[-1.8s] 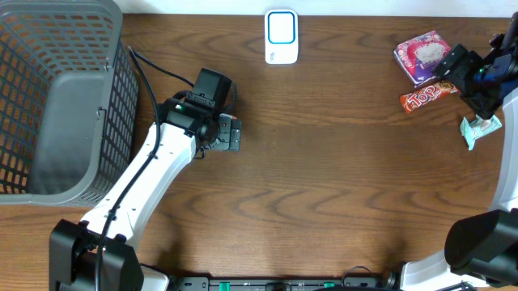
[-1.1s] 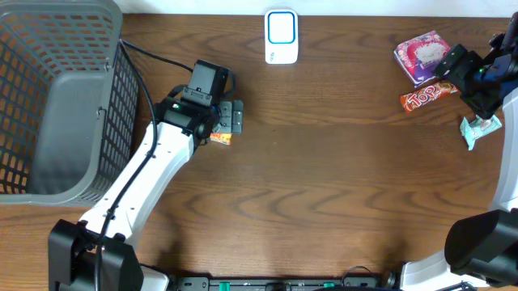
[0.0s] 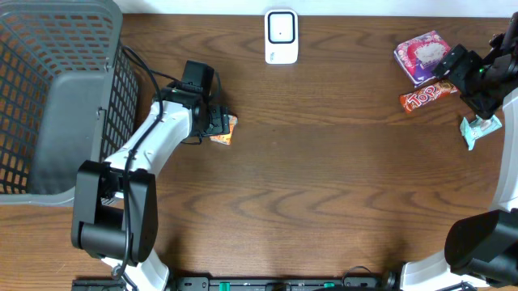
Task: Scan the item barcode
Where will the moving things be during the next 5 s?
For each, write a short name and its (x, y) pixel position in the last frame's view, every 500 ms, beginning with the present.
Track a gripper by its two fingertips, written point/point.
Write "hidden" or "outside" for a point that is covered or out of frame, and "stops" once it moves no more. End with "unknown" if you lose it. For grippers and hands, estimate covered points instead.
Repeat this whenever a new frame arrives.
small orange packet: (224, 129) (224, 129) (224, 129) (236, 127) (250, 131) (267, 142) (277, 149) stops
robot's left gripper: (192, 129)/(223, 125) (204, 128)/(227, 125) (218, 126)/(219, 126) (217, 104)/(218, 104) (261, 138)/(271, 143) (293, 150)/(309, 159) (197, 129)/(234, 131) (173, 136)/(214, 135) stops
robot's right gripper: (434, 69)/(466, 99) (434, 69)/(466, 99) (434, 69)/(466, 99) (434, 69)/(466, 99) (434, 69)/(466, 99) (434, 69)/(466, 99) (434, 69)/(466, 99) (434, 69)/(466, 99) (434, 59)/(463, 89) (335, 112)/(362, 126) (283, 146)/(297, 153)

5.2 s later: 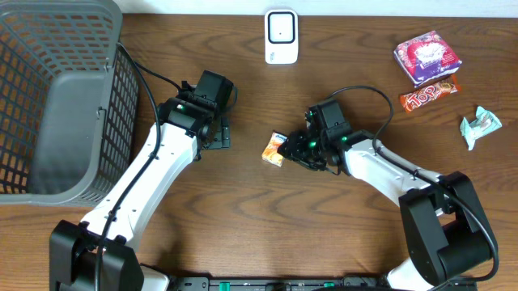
small orange packet: (277, 149) (281, 141) (285, 133) (289, 126) hidden hidden hidden hidden (467, 103) stops
robot's right gripper: (278, 151)/(291, 157) (274, 147)/(284, 153) (276, 150)/(276, 150) (304, 89)/(304, 89) (306, 25)/(306, 25) (290, 22)/(290, 22) (313, 24)/(313, 24) (455, 53)/(455, 53) (443, 72)/(485, 86) (454, 59)/(502, 79) (430, 83)/(492, 98)

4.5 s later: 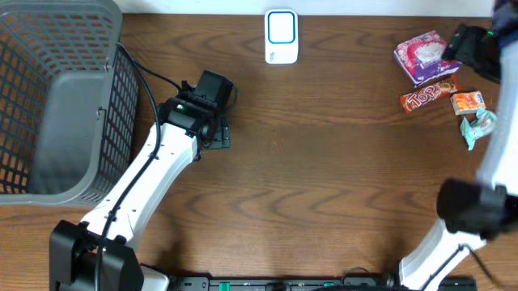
robot's right gripper: (454, 59)/(502, 79) (430, 83)/(492, 98) (413, 186)/(468, 201) (405, 229)/(459, 242) (407, 209)/(460, 221) (394, 185)/(445, 187) (371, 169)/(418, 162) (370, 167)/(415, 162) (376, 166)/(421, 165) stops

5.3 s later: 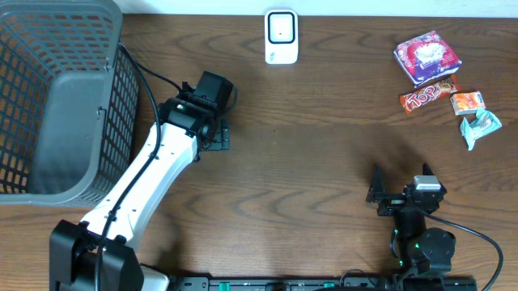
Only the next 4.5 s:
robot's left gripper: (173, 137)/(213, 137) (186, 136)/(225, 140) (156, 149)/(196, 152) (153, 165)/(193, 168) (133, 167)/(175, 165) (129, 167)/(172, 164) (134, 165)/(177, 165) stops

